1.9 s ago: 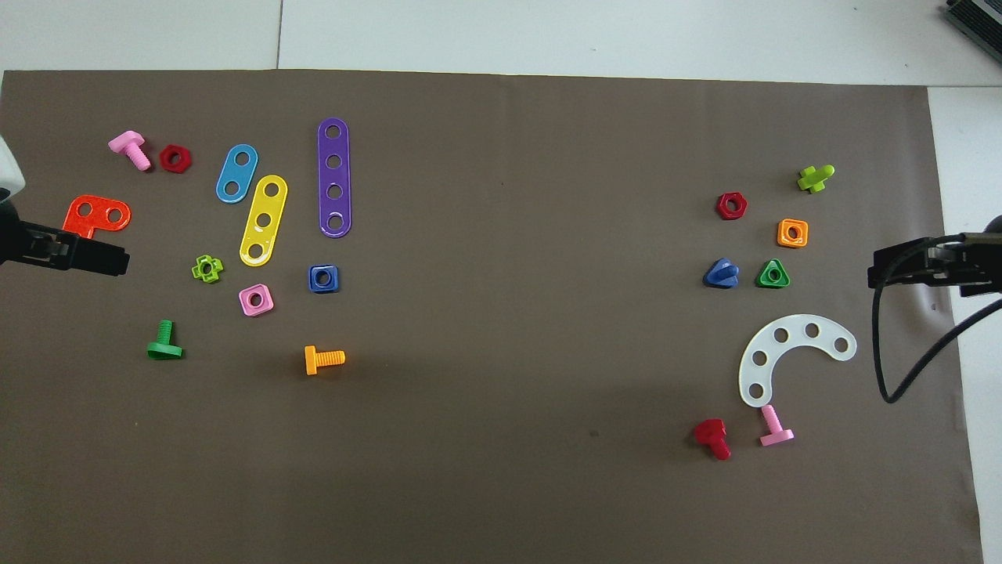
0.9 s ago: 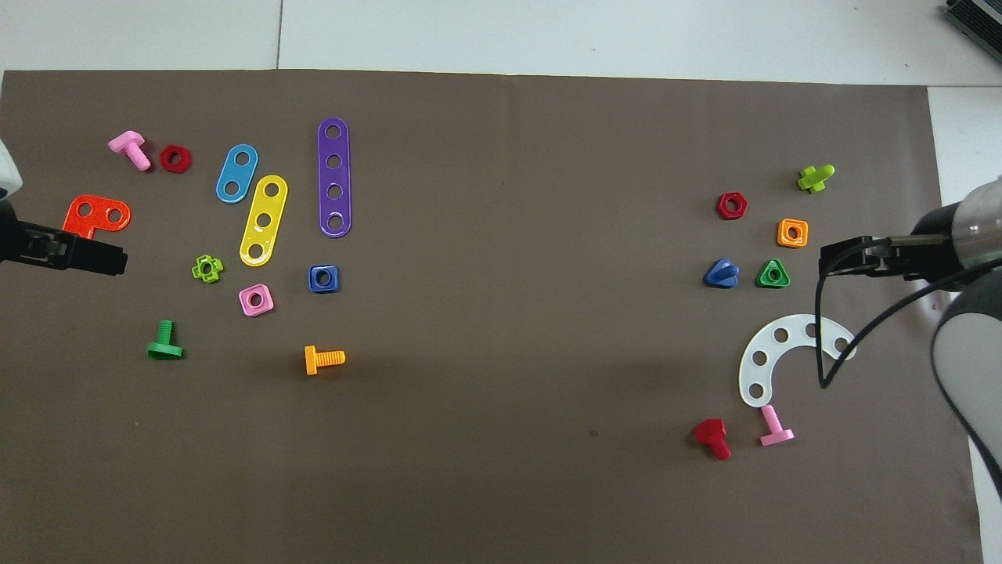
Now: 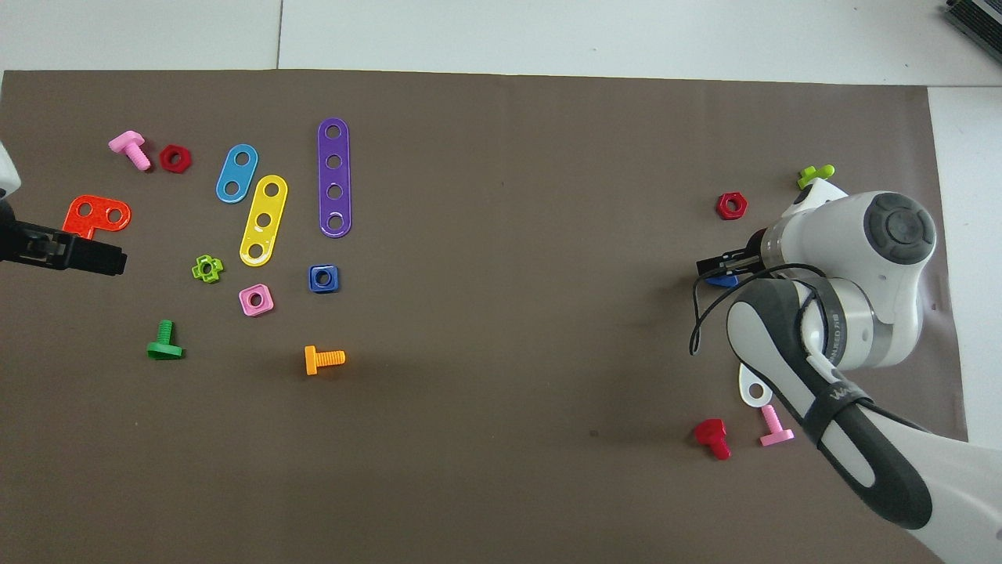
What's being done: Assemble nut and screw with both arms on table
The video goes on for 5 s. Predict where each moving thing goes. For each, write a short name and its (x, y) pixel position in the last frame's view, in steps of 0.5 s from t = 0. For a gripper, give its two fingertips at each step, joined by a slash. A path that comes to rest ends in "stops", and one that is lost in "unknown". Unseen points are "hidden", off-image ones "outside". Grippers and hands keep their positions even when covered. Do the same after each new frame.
blue triangular-head screw: (722, 274) (722, 274) (722, 274) (708, 253) (700, 240) hidden hidden hidden (485, 288) stops
robot's left gripper: (112, 260)/(26, 245) (111, 260)/(26, 245) (111, 260)/(26, 245) (111, 260)/(25, 245) (111, 260)/(25, 245) (111, 260)/(25, 245) (112, 264)/(26, 249) (113, 267)/(27, 251) (121, 258)/(36, 243) (177, 247)/(99, 239) (245, 246)/(177, 240)
robot's right gripper: (759, 256)/(707, 268) (740, 267)/(711, 274) (734, 269)/(715, 274) (732, 263)/(721, 264) (667, 232)/(654, 232) (527, 260)/(514, 258) (492, 278)/(480, 276) (493, 286)/(481, 284) (558, 251)/(507, 236) (719, 216)/(649, 201) (921, 249)/(837, 238)

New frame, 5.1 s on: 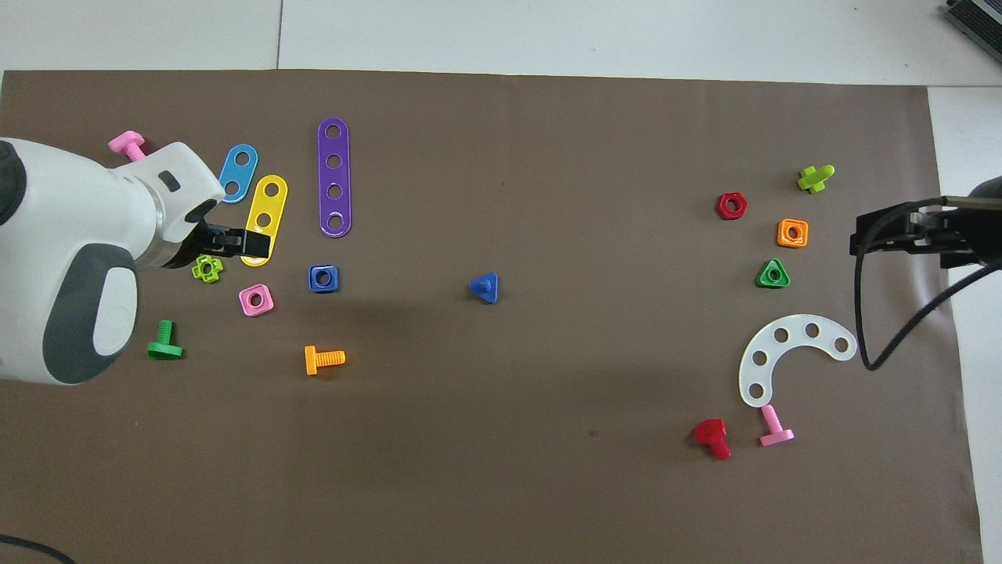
blue square nut: (324, 279) (324, 279) (324, 279) (324, 279) (324, 279) (322, 275) (332, 239) (349, 219) hidden hidden hidden
robot's left gripper: (258, 244)/(191, 238) (293, 260)/(234, 254) (332, 268)/(278, 265) (340, 277)/(292, 274) (337, 280)/(298, 278) (331, 277)/(305, 276) (332, 236)/(304, 236) (394, 221)/(364, 219) (457, 241)/(428, 240) (473, 250)/(444, 248) (495, 275)/(467, 272)
robot's right gripper: (946, 257)/(859, 246) (954, 289)/(869, 278) (971, 287)/(882, 277) (978, 286)/(887, 275) (978, 286)/(887, 276) (977, 287)/(886, 277) (991, 290)/(901, 277) (982, 289)/(892, 278) stops

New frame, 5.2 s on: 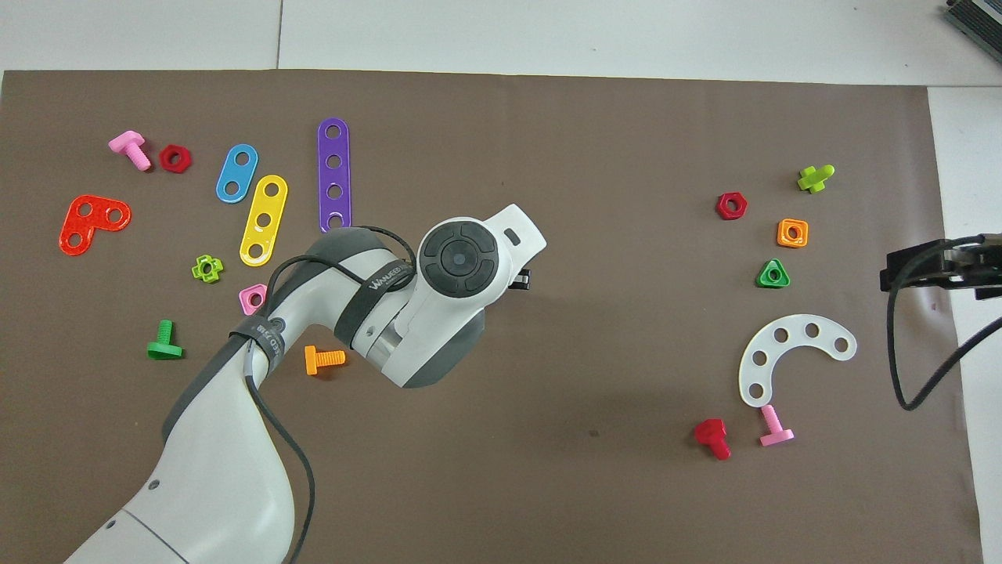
robot's left gripper: (495, 276)/(467, 273) (492, 278)/(465, 276) (492, 278)/(464, 277) (496, 280)/(468, 280) (494, 290)/(466, 289) (498, 291)/(459, 289) (495, 280)/(437, 278) (416, 260)/(351, 256) (356, 256)/(287, 249) (255, 261)/(180, 250) (199, 257)/(120, 246)

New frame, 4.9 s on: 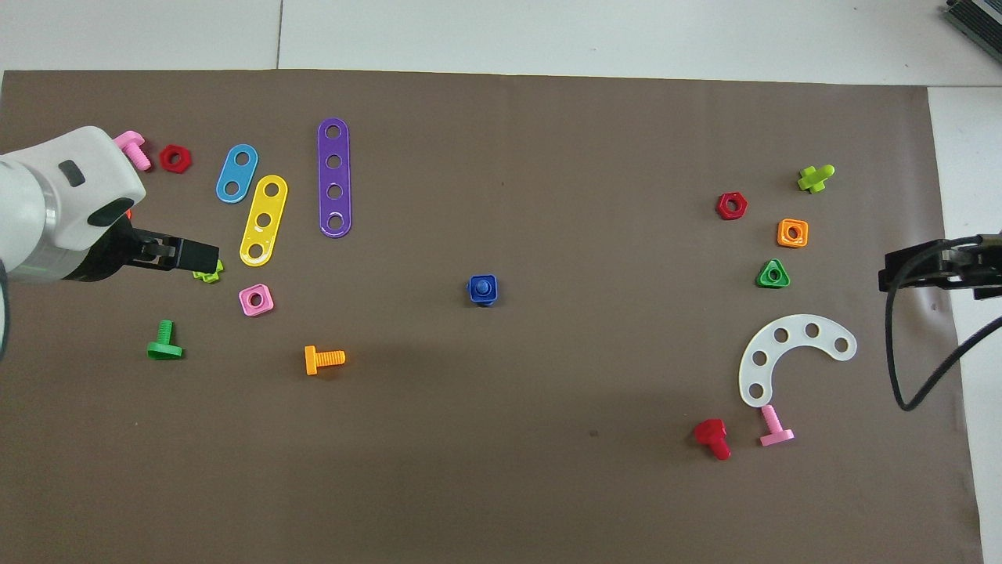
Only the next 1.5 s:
robot's left gripper: (209, 259)/(131, 249) (140, 253)/(54, 246) (128, 260)/(39, 253) (127, 271)/(39, 266)

